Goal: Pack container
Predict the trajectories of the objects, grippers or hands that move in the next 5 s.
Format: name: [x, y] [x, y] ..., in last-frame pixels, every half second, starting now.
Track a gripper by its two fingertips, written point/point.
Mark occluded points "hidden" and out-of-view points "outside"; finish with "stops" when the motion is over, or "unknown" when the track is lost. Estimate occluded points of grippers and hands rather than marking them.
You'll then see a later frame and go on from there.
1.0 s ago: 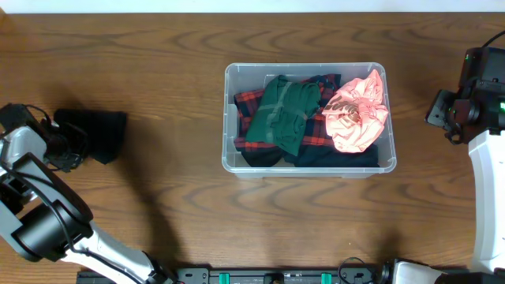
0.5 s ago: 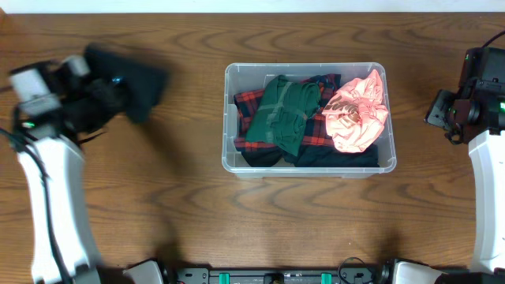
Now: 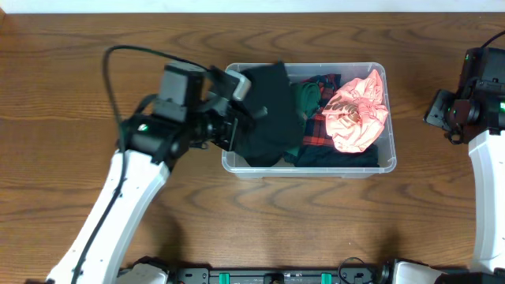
black folded garment: [267, 113] [259, 120] [255, 122] [253, 125] [250, 125] [248, 125] [249, 125] [254, 127] [256, 129] [253, 126] [252, 123]
clear plastic bin of clothes: [309, 119] [309, 119] [309, 119] [307, 120] [301, 120] [297, 121] [299, 121] [304, 122] [307, 122] [305, 119] [303, 116]
robot's left gripper: [248, 121]/[250, 122] [226, 118]/[244, 129] [219, 89]/[252, 106] [249, 127]/[279, 138] [230, 121]/[264, 132] [129, 100]/[176, 97] [156, 124]/[193, 119] [186, 141]/[221, 140] [185, 130]/[221, 131] [182, 100]/[218, 104] [181, 87]/[217, 94]
robot's right gripper: [437, 111]/[467, 123] [437, 111]/[467, 123] [437, 112]/[467, 123] [437, 112]/[467, 123] [434, 110]/[464, 121] [399, 101]/[422, 104] [395, 121]/[398, 121] [387, 115]/[394, 116] [385, 108]/[392, 108] [378, 95]/[385, 95] [376, 81]/[384, 81]

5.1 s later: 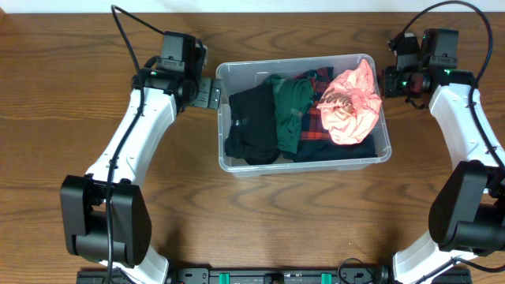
clear plastic bin of clothes: [303, 115] [293, 114] stops
robot's left gripper: [179, 86]/[215, 93] [145, 93]/[184, 95] [131, 109]/[177, 112] [122, 171]/[170, 173] [125, 186]/[172, 187] [125, 186]/[173, 187] [125, 186]/[173, 187] [125, 186]/[173, 187] [125, 187]/[173, 189] [131, 168]/[174, 168] [135, 160]/[177, 160]
robot's right gripper: [375, 78]/[387, 77] [373, 72]/[408, 72] [401, 96]/[441, 100] [396, 154]/[443, 163] [386, 188]/[431, 197] [386, 178]/[432, 183] [369, 157]/[413, 154] stops

